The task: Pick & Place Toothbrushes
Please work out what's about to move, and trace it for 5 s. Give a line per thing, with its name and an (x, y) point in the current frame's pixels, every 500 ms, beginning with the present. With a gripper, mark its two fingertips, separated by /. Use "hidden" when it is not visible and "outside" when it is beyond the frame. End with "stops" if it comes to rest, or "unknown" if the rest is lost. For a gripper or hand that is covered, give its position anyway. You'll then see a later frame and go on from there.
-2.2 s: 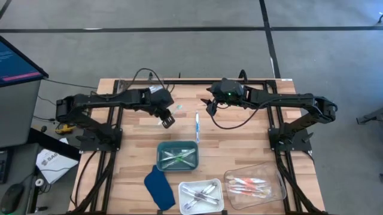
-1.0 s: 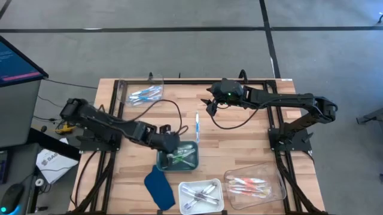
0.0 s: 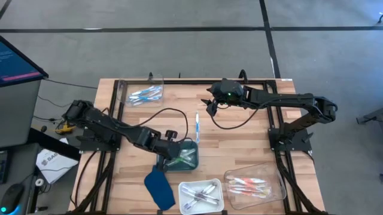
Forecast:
robot's left gripper: (176, 154)/(176, 154) (175, 158)/(175, 158) (176, 156)/(176, 156) (177, 157)/(177, 157) (176, 158)/(176, 158) (176, 158)/(175, 160) (177, 155)/(175, 162) (177, 154)/(175, 162) (180, 149)/(178, 157) (188, 143)/(187, 150) (186, 139)/(186, 144)
robot's right gripper: (201, 100)/(207, 90) (201, 100)/(207, 90) (201, 100)/(207, 90) (202, 100)/(207, 91) (202, 100)/(207, 91) (202, 100)/(207, 91) (202, 100)/(207, 91) (202, 100)/(207, 91) (202, 100)/(207, 91) (202, 100)/(207, 91) (211, 111)/(215, 104)

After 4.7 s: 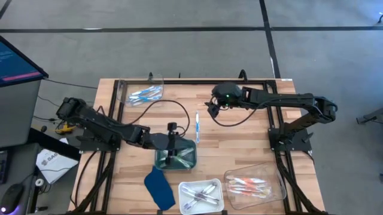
robot's left gripper: (188, 141)/(187, 148) (183, 129)/(184, 134) (175, 122)/(176, 127) (163, 119)/(164, 124) stops
robot's right gripper: (205, 103)/(211, 95) (209, 114)/(211, 112) (207, 113)/(207, 112) (204, 116)/(204, 116) (192, 115)/(192, 115) (187, 120)/(187, 120) (196, 131)/(196, 131) (196, 136)/(196, 136) (199, 136)/(199, 136) stops

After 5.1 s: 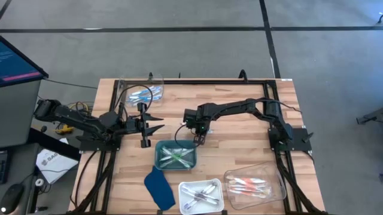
robot's left gripper: (164, 120)/(164, 125) (164, 120)/(164, 125) (164, 120)/(165, 125) (167, 113)/(168, 117) (169, 111)/(170, 116) (186, 115)/(186, 119) (186, 117)/(186, 122) (187, 118)/(186, 125) (187, 118)/(186, 125) (185, 119)/(185, 126) (183, 119)/(183, 126)
robot's right gripper: (200, 134)/(200, 134) (201, 129)/(201, 129) (200, 131)/(200, 131) (196, 130)/(196, 130) (204, 118)/(204, 118) (204, 123)/(204, 123) (205, 126)/(205, 125) (201, 129)/(202, 124) (201, 129)/(202, 124) (197, 127)/(198, 123) (195, 128)/(196, 124)

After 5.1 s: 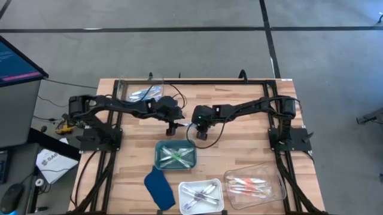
blue and white toothbrush: (196, 125) (194, 125) (194, 125) (195, 125) (194, 123) (187, 112) (180, 101) (171, 92) (158, 89) (145, 85) (143, 89)
robot's left gripper: (184, 119)/(184, 126) (187, 122)/(186, 128) (187, 123)/(187, 129) (190, 124)/(189, 130) (188, 126)/(188, 127) (187, 124)/(187, 124) (182, 108)/(182, 109) (165, 89)/(165, 90) (148, 81)/(148, 81) (140, 86)/(140, 86) (141, 92)/(141, 92)
robot's right gripper: (196, 128)/(197, 124) (199, 128)/(199, 124) (197, 119)/(198, 115) (200, 119)/(200, 114) (200, 119)/(201, 114) stops

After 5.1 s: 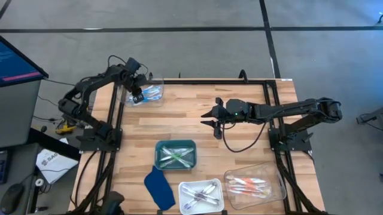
robot's left gripper: (140, 93)/(141, 94) (140, 92)/(141, 94) (136, 88)/(140, 93) (143, 82)/(147, 87) (156, 91)/(158, 97) (167, 105)/(169, 111) (174, 118)/(174, 124) (175, 133)/(174, 140) (175, 131)/(175, 138) (175, 135)/(175, 140) (175, 137)/(175, 141)
robot's right gripper: (201, 122)/(201, 117) (201, 122)/(201, 117) (201, 122)/(201, 117) (202, 122)/(202, 118) (205, 119)/(205, 115) (204, 112)/(205, 108) stops

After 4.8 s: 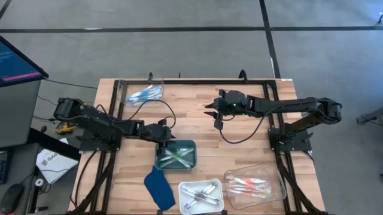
green and white toothbrush: (176, 158) (177, 149) (178, 135) (178, 134) (178, 134) (178, 133) (181, 128) (182, 126) (183, 121) (186, 113) (187, 112)
dark green plastic container: (175, 155) (176, 146) (177, 132) (177, 131) (177, 131) (177, 130) (180, 124) (182, 122) (183, 117) (186, 110) (187, 108)
robot's left gripper: (175, 139)/(175, 143) (175, 131)/(175, 134) (177, 118)/(177, 120) (182, 114)/(183, 116) (180, 135)/(180, 135) (175, 150)/(175, 150) (178, 141)/(178, 141) (183, 140)/(183, 140) (184, 132)/(184, 132) (188, 126)/(188, 126) (191, 125)/(191, 125)

